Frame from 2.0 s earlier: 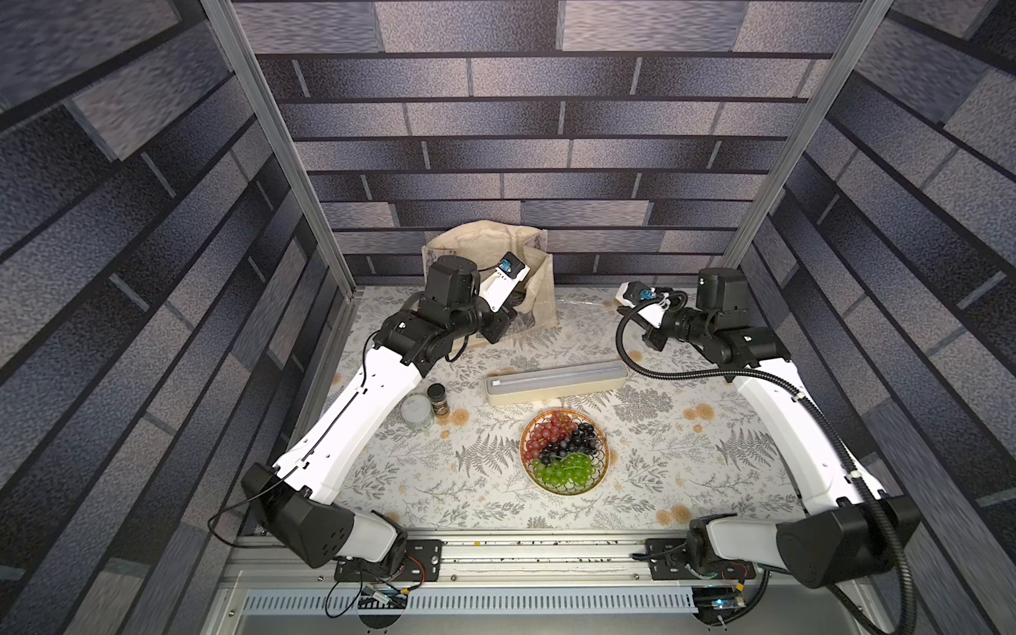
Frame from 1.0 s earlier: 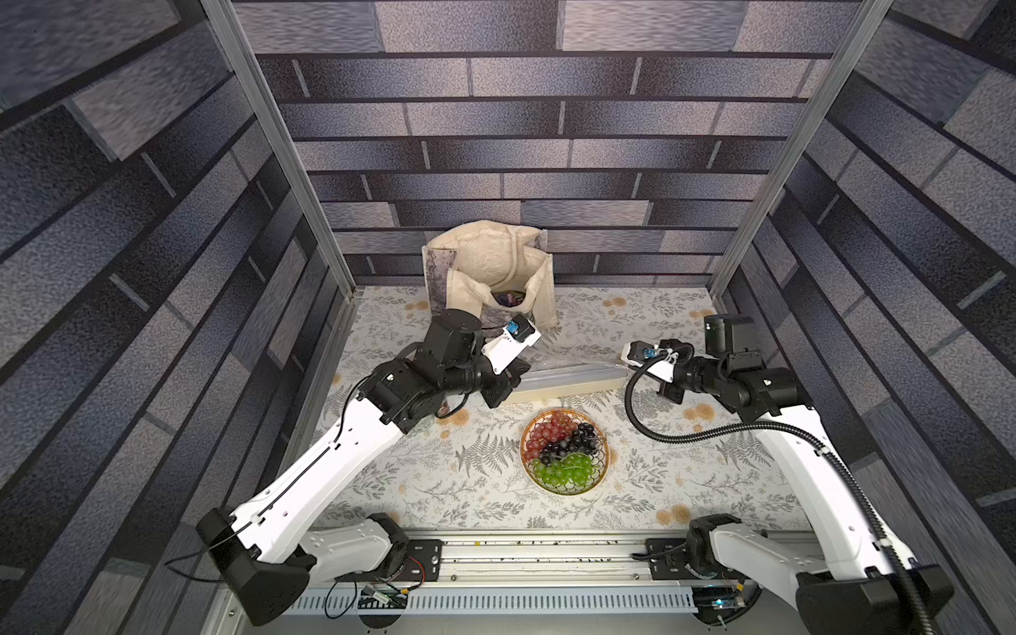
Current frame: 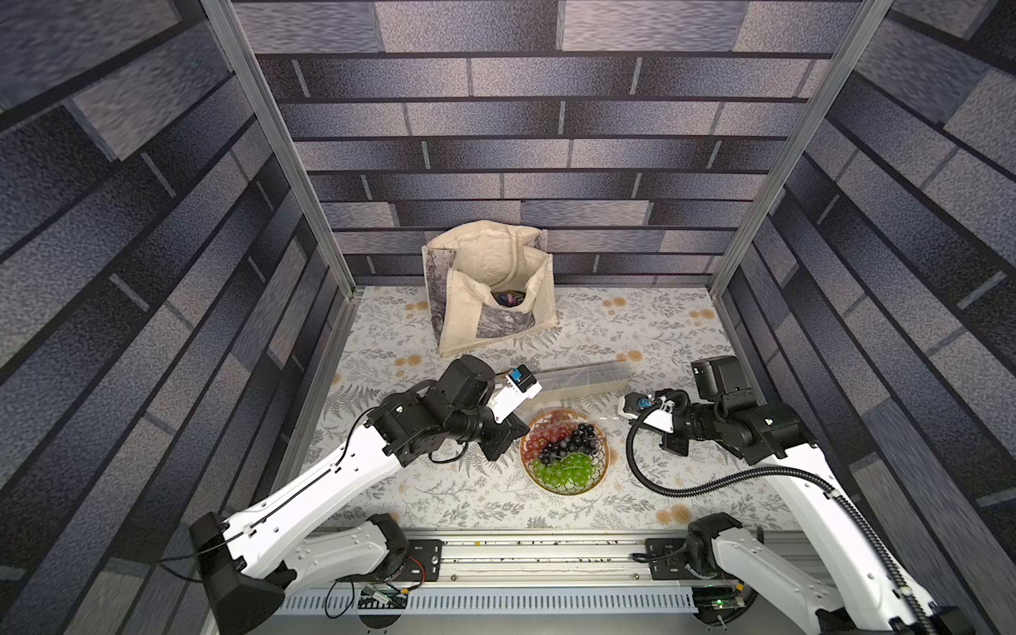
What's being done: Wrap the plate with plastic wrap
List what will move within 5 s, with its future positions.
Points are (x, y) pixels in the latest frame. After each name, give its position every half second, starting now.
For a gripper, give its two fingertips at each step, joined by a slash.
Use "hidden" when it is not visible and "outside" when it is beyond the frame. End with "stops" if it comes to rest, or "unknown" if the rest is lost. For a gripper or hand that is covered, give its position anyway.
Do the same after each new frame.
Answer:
clear plastic wrap sheet: (564, 395) (562, 403) (562, 421) (562, 430) (562, 437) stops
robot's left gripper: (527, 432)/(528, 432) (524, 439)/(525, 440) (519, 450)/(519, 451) (524, 471)/(525, 472) (524, 500)/(524, 500) (525, 503)/(526, 503) (519, 498)/(520, 499) (517, 478)/(518, 479) (496, 449)/(516, 455) (499, 465)/(529, 463) (510, 486)/(543, 480)
robot's right gripper: (631, 423)/(631, 423) (623, 443)/(623, 442) (629, 455)/(628, 454) (632, 471)/(632, 470) (625, 495)/(625, 495) (624, 504)/(624, 503) (619, 501)/(619, 501) (612, 488)/(612, 488) (626, 485)/(630, 443) (607, 411)/(641, 381) (593, 464)/(631, 468)

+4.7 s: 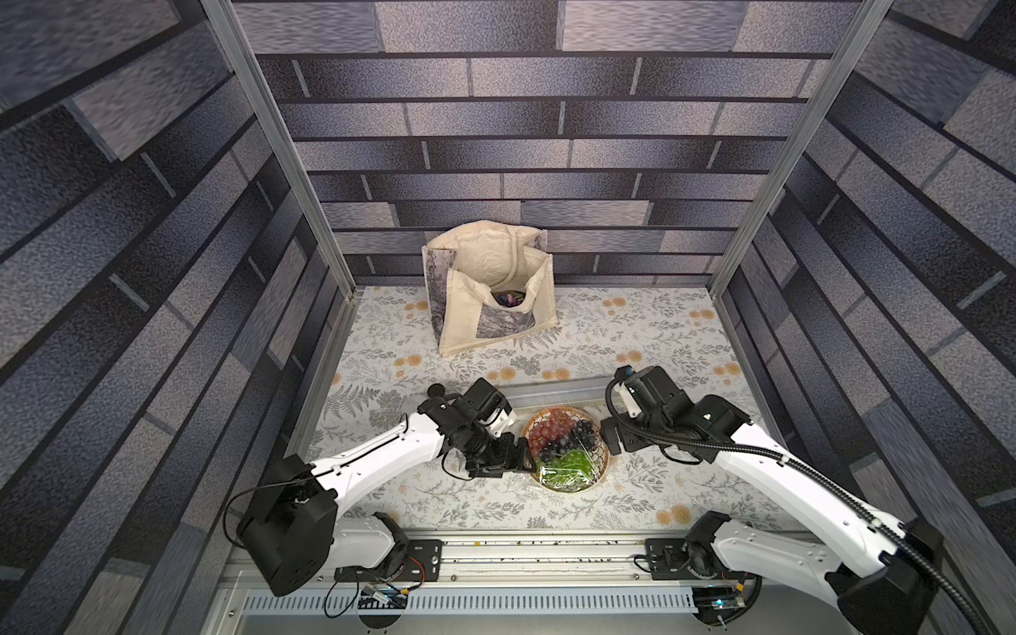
robot's left gripper: (503, 475)/(535, 471) (518, 487)/(551, 481) (528, 485)/(560, 479) (520, 471)/(550, 460) (528, 481)/(558, 469) (532, 483)/(562, 468) (517, 465)/(546, 447) (462, 414)/(482, 397) (475, 403)/(490, 393) stops
robot's right gripper: (603, 432)/(642, 420) (581, 462)/(616, 470) (562, 449)/(592, 463) (576, 447)/(606, 463) (568, 443)/(593, 463) (563, 443)/(587, 466) (587, 446)/(616, 466) (572, 397)/(590, 395) (505, 385)/(518, 379) (492, 385)/(505, 379) (491, 387)/(503, 380)

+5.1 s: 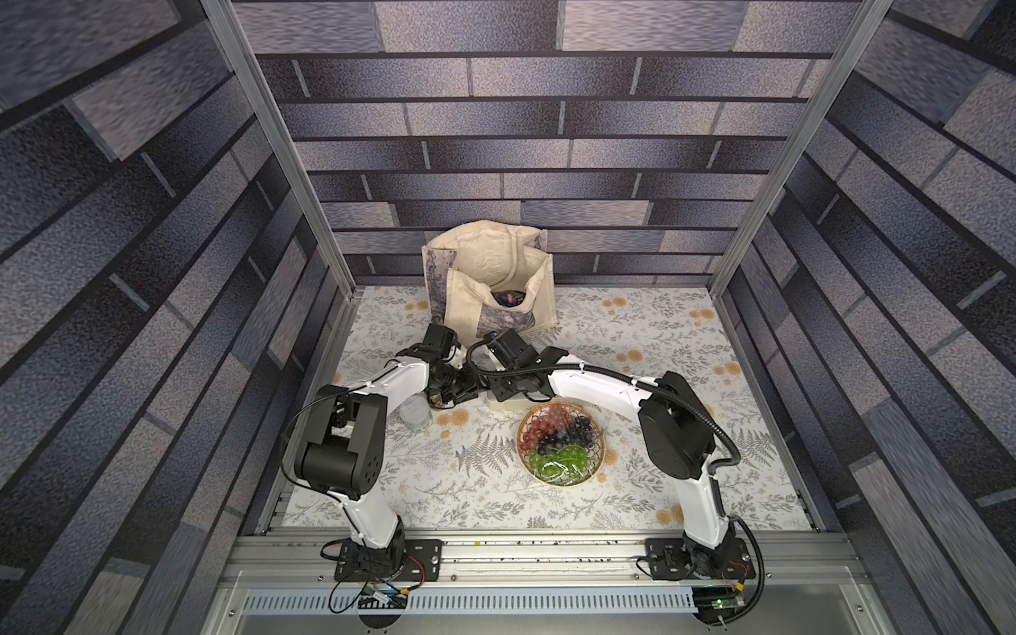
robot's right gripper: (491, 387)/(503, 380) (500, 385)/(512, 378) (526, 386)/(540, 380) (523, 376)/(537, 370) (525, 381)/(538, 376) (529, 382)/(541, 376) (541, 382)/(553, 377) (567, 381)/(580, 377) (600, 381)/(614, 378) (634, 385)/(650, 383) (613, 386)/(646, 395)

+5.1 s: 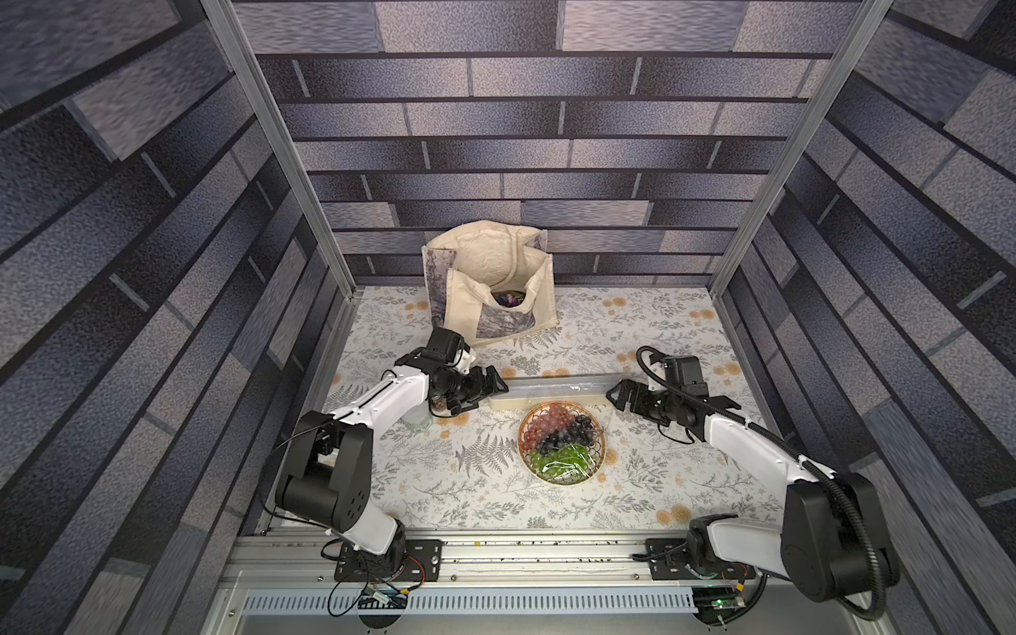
robot's left gripper: (479, 405)/(507, 390) (497, 402)/(522, 386) (495, 390)/(520, 379) (534, 404)/(559, 402) (529, 402)/(554, 399) (524, 409)/(550, 407) (511, 410)/(532, 406) (520, 410)/(526, 408) (518, 410)/(519, 410) (515, 414)/(516, 414) (503, 417)/(514, 415)
robot's right gripper: (607, 394)/(637, 406) (596, 378)/(618, 393) (609, 365)/(630, 373) (582, 391)/(597, 399) (576, 397)/(593, 407) (569, 412)/(586, 424) (565, 418)/(582, 433) (567, 416)/(586, 429) (562, 400)/(581, 409) (544, 393)/(560, 395) (544, 411)/(559, 413)

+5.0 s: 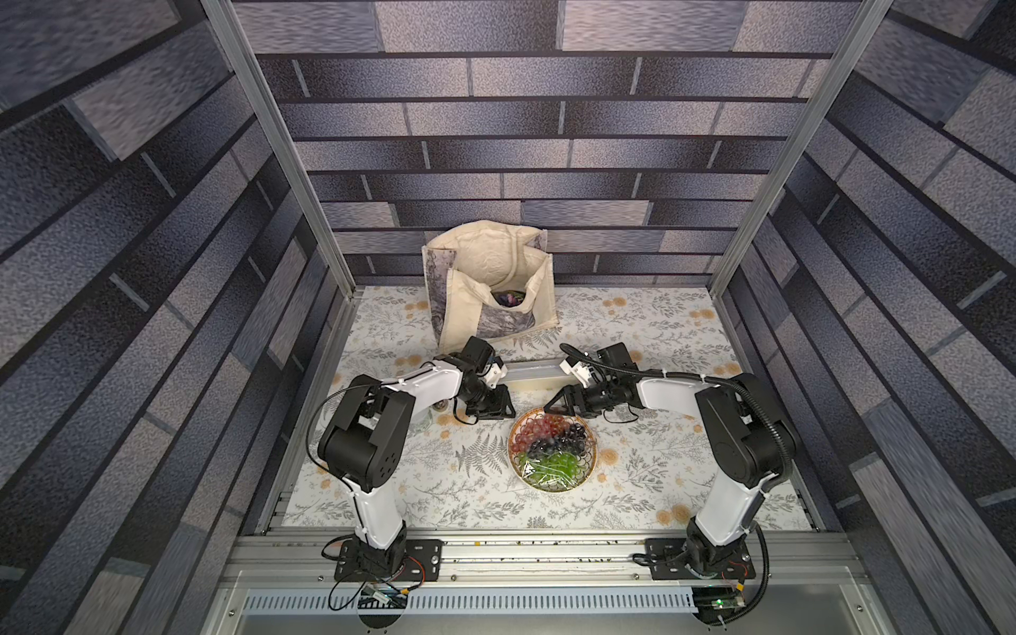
robot's left gripper: (503, 417)/(514, 415) (512, 401)/(536, 403) (538, 401)/(558, 404) (536, 404)/(556, 407) (528, 418)/(549, 421) (526, 428)/(548, 431) (514, 425)/(537, 424) (508, 417)/(526, 418) (509, 425)/(525, 426) (506, 422)/(521, 422) (504, 421)/(515, 421)
robot's right gripper: (544, 411)/(559, 413) (560, 402)/(581, 403) (582, 420)/(606, 424) (585, 425)/(610, 429) (584, 427)/(609, 432) (576, 439)/(598, 452) (558, 429)/(577, 444) (568, 433)/(592, 445) stops

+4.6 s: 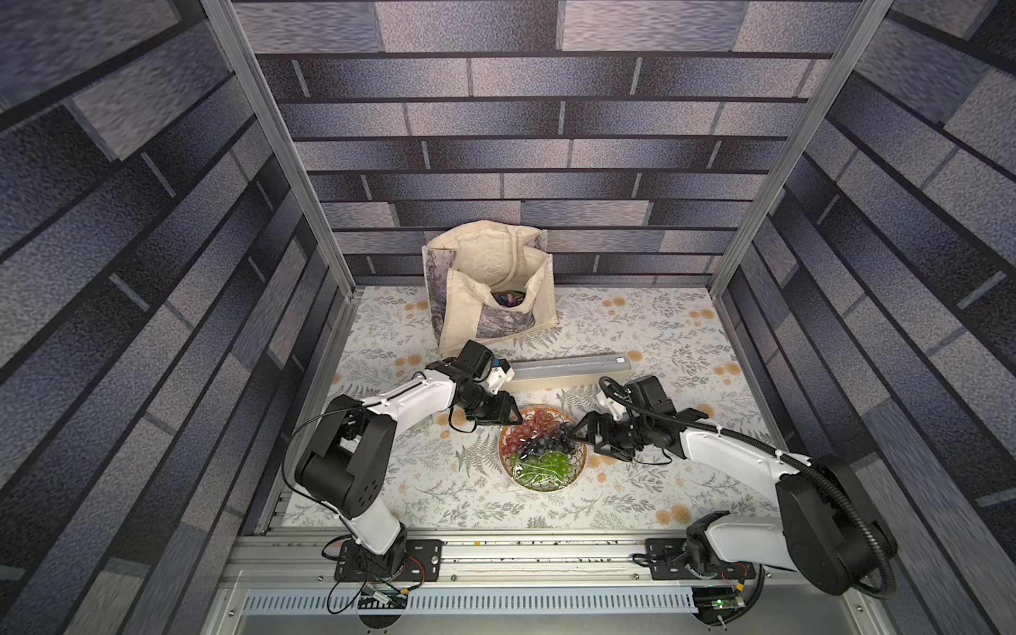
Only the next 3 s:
robot's left gripper: (506, 422)/(521, 422) (503, 421)/(515, 421) (506, 425)/(518, 425) (510, 429)/(523, 429) (493, 413)/(519, 412) (363, 357)/(400, 341) (356, 381)/(393, 365)
robot's right gripper: (568, 437)/(593, 450) (569, 439)/(594, 452) (568, 441)/(594, 454) (560, 446)/(585, 462) (563, 426)/(590, 442) (633, 378)/(669, 385) (637, 382)/(674, 383)

